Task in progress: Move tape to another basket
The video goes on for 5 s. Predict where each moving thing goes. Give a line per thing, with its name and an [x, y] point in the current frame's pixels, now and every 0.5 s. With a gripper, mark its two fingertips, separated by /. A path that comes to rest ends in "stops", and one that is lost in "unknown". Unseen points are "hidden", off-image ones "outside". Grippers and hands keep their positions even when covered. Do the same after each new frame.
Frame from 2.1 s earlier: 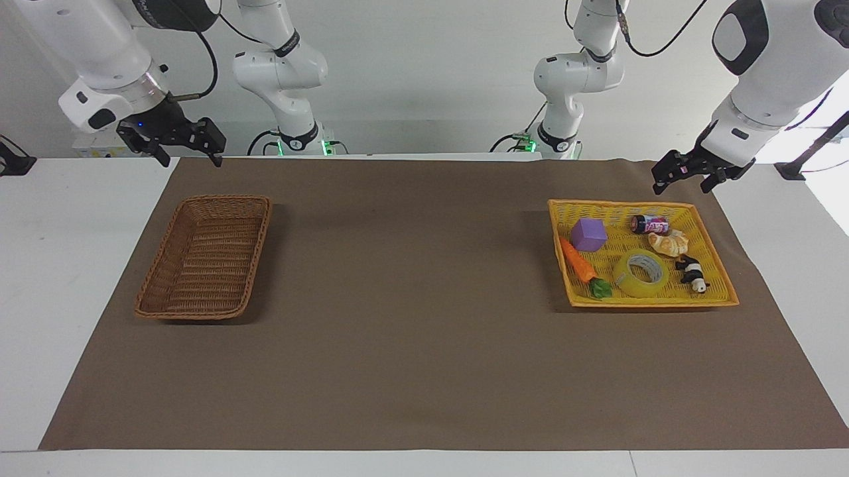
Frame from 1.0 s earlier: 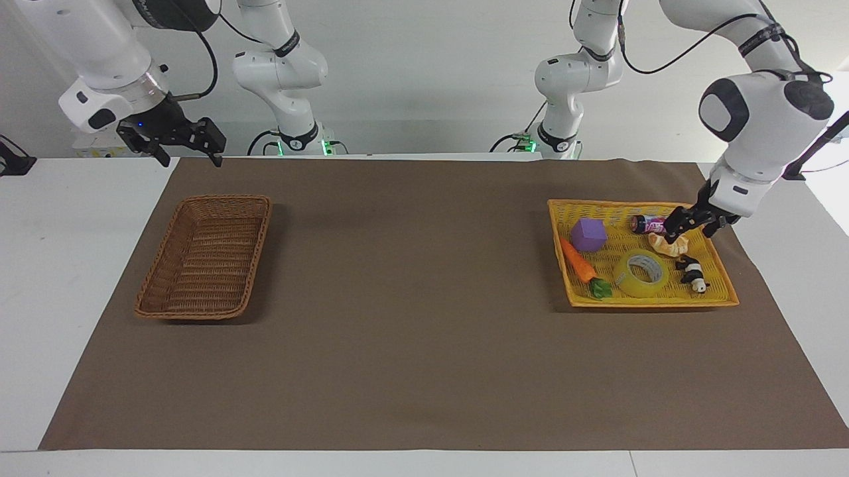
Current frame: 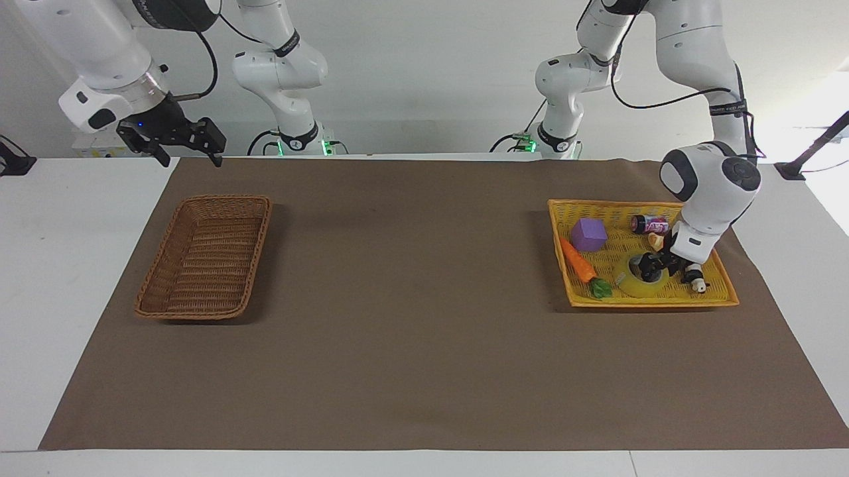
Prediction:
yellow tape roll: [641, 274] [642, 278] [638, 270] [512, 241] [450, 227] stops
robot's left gripper: [647, 280]/[669, 275] [651, 282]/[659, 280] [649, 273]/[657, 271] [499, 244]/[507, 242] [458, 234]/[466, 232] [459, 234]/[467, 233] [458, 234]/[466, 232] [457, 234]/[465, 232] [457, 233]/[465, 232] [457, 233]/[466, 232] [476, 223]/[511, 215]
robot's right gripper: [169, 163]/[217, 163] [169, 163]/[217, 163] [169, 163]/[217, 163] [169, 163]/[217, 163] [210, 178]/[256, 169] [308, 199]/[335, 176] [381, 216]/[400, 193] [408, 229]/[425, 211] [418, 226]/[434, 210] [423, 225]/[434, 215] [429, 222]/[440, 211]

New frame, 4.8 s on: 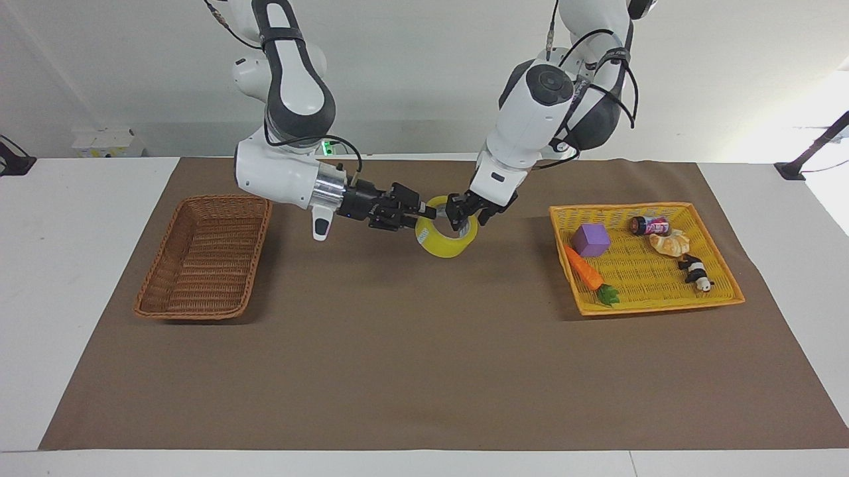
yellow tape roll: [446, 227] [448, 228] [440, 230] [370, 241] [252, 232] [213, 239] [218, 247] [207, 250] [203, 257] stops
robot's left gripper: [457, 230]/[481, 225] [586, 208]/[621, 199] [681, 208]/[718, 201] [694, 207]/[731, 200] [692, 206]/[732, 199] [684, 200]/[726, 195] [675, 201]/[716, 196] stops
robot's right gripper: [423, 225]/[434, 215] [426, 224]/[437, 214] [424, 226]/[435, 215] [366, 237]/[377, 227] [235, 229]/[243, 218] [195, 238]/[202, 227] [202, 245]/[211, 234] [189, 252]/[206, 235] [156, 254]/[192, 230] [159, 216]/[205, 204] [153, 179]/[202, 175]

